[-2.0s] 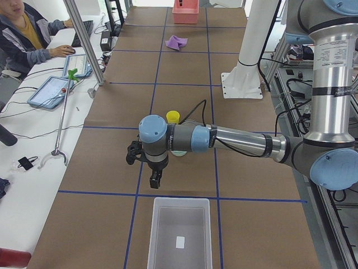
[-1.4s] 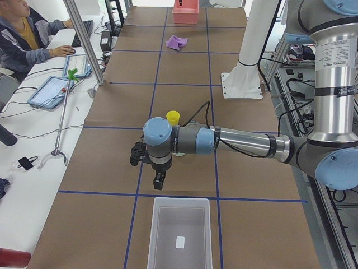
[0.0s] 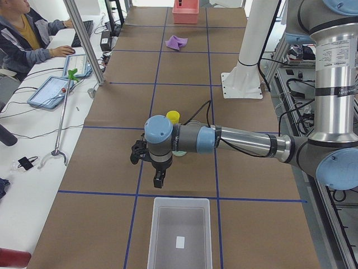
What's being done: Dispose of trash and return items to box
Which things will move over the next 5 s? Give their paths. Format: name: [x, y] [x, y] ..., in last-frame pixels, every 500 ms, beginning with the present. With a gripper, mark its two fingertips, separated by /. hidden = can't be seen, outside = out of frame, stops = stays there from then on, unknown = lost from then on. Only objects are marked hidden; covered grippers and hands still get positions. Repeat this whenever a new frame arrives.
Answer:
robot's left gripper: [161, 185]/[166, 165] [159, 179]/[163, 160] [160, 165]/[163, 147] [168, 157]/[169, 142] [174, 160]/[174, 146] [177, 161]/[177, 150] [178, 156]/[179, 153] [179, 152]/[179, 152] [170, 166]/[170, 166] [164, 198]/[164, 197] [178, 234]/[178, 233]
robot's right gripper: [181, 6]/[181, 1] [181, 6]/[181, 1] [180, 6]/[180, 1] [180, 7]/[180, 2] [179, 8]/[178, 4] [179, 9]/[178, 4] [179, 9]/[178, 4] [178, 9]/[177, 4] [177, 9]/[177, 5] [176, 12]/[176, 8] [173, 17]/[174, 12]

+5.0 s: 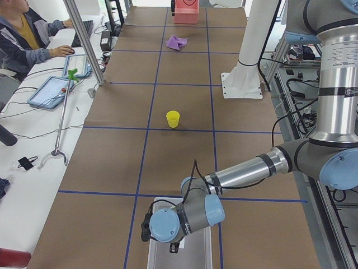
purple cloth: [176, 43] [176, 43] [176, 43] [176, 43] [176, 43] [176, 43] [173, 41] hidden hidden hidden [187, 1]
robot's left gripper: [180, 236]/[180, 235] [187, 245]/[187, 244] [181, 246]/[183, 232] [169, 213]/[170, 197] [166, 197]/[167, 181] [165, 185]/[166, 170] [166, 179]/[166, 165] [167, 168]/[167, 154] [167, 152]/[166, 140] [164, 138]/[162, 127] [166, 122]/[164, 112]
robot's right gripper: [173, 17]/[174, 12] [174, 18]/[174, 13] [174, 19]/[175, 15] [176, 28]/[176, 22] [177, 40]/[177, 34] [176, 43]/[176, 40] [172, 36]/[172, 36] [170, 21]/[170, 21] outside outside outside

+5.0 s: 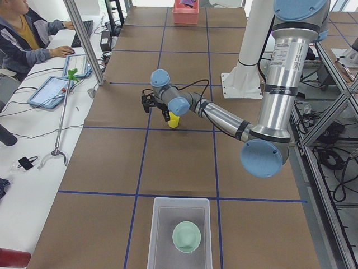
yellow cup: [173, 119] [173, 119] [173, 119] [174, 118] [174, 118] [172, 130] hidden hidden hidden hidden hidden
purple cloth: [187, 1] [188, 6] [189, 9] stops
robot's left gripper: [167, 121]/[164, 112] [173, 122]/[171, 113] [175, 125]/[174, 117] [176, 125]/[175, 121] [176, 121]/[176, 120] [172, 135]/[172, 135] [167, 183]/[167, 182] [171, 228]/[171, 227] [176, 259]/[176, 258] outside outside
robot's right gripper: outside outside outside outside outside [168, 11]/[169, 6] [169, 17]/[169, 12] [169, 18]/[169, 13] stops

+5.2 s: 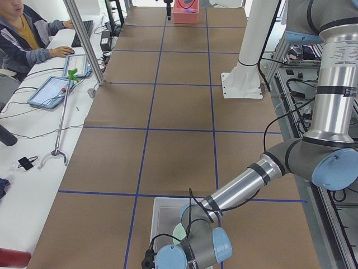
robot's left gripper: outside outside outside/[171, 258] [150, 229]/[153, 212] [153, 176]/[154, 161] [158, 157]/[159, 143] [158, 155]/[160, 138] [158, 161]/[160, 144] stops
robot's right gripper: [169, 21]/[169, 16] [169, 21]/[169, 16] [169, 21]/[169, 16] [169, 20]/[169, 15] [170, 20]/[170, 14] [174, 17]/[174, 12] [175, 14]/[176, 9] stops

